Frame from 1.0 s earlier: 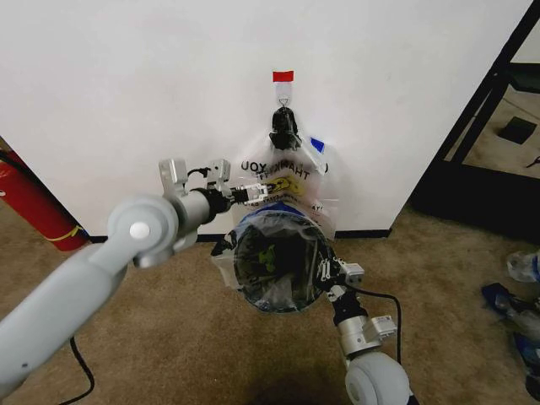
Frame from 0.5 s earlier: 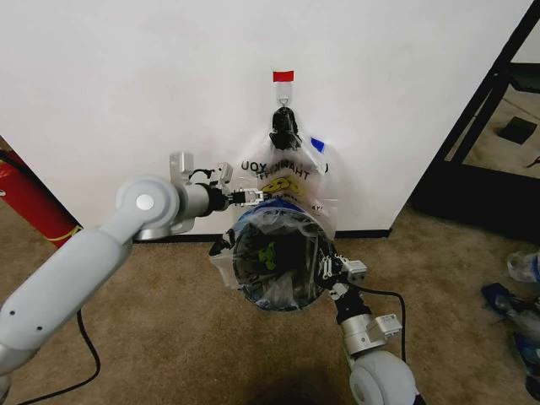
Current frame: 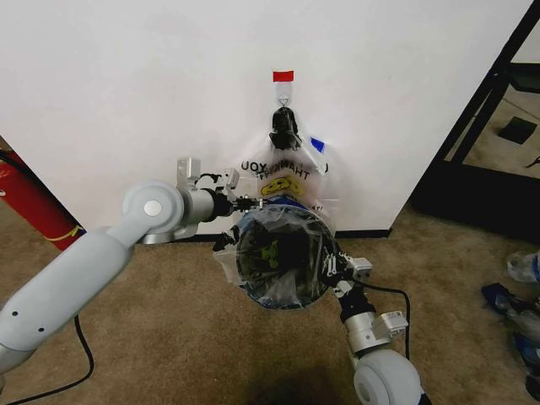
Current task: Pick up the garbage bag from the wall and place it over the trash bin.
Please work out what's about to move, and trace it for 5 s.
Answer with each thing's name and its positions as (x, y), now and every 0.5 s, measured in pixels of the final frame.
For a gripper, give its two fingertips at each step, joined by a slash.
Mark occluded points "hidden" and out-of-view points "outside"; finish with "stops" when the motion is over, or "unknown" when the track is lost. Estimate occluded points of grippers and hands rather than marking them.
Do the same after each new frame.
translucent printed garbage bag: (278, 256) (278, 256) (277, 258) (276, 259) (275, 260) (279, 259) (286, 263) (276, 274) (271, 279) stops
round trash bin with red base: (284, 257) (284, 257) (281, 260) (279, 262) (279, 262) (282, 262) (287, 266) (278, 278) (273, 283) stops
robot's left gripper: (256, 202)/(268, 202) (262, 201)/(263, 201) (264, 205)/(264, 205) (261, 201)/(265, 202) (248, 188)/(270, 193) (221, 189)/(253, 194) (212, 236)/(241, 232) (188, 230)/(220, 225) (185, 231)/(219, 227) (221, 263)/(255, 272) (245, 288)/(275, 303)
robot's right gripper: (326, 236)/(325, 236) (325, 237)/(325, 237) (322, 238)/(321, 238) (320, 241)/(320, 241) (320, 244)/(320, 244) (320, 251)/(319, 251) (332, 262)/(332, 261) (315, 272)/(314, 272) (317, 282)/(305, 274) (327, 286)/(304, 271) (331, 285)/(309, 269)

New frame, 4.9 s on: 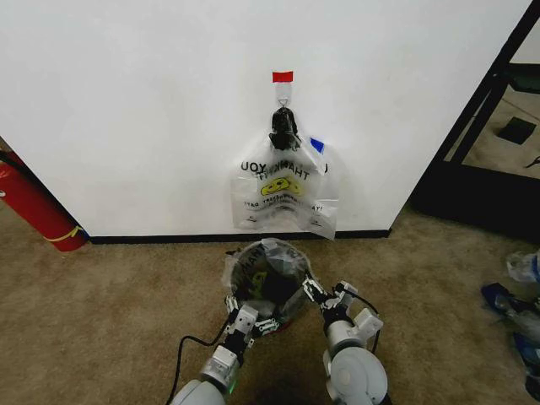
robot's left gripper: (246, 286)/(277, 302) (239, 271)/(271, 285) (244, 280)/(276, 293) (244, 287)/(274, 301) (234, 268)/(267, 280) (220, 254)/(258, 262) (220, 254)/(257, 261) (221, 249)/(257, 255) (218, 247)/(254, 253) (217, 248)/(253, 253) (214, 244)/(251, 250)
robot's right gripper: (331, 286)/(308, 271) (332, 279)/(311, 262) (329, 284)/(307, 268) (333, 280)/(312, 263) (340, 273)/(318, 257) (337, 302)/(307, 298) (325, 305)/(296, 310) (302, 312)/(291, 315) (293, 314)/(292, 314) (295, 320)/(295, 320) (318, 313)/(311, 315)

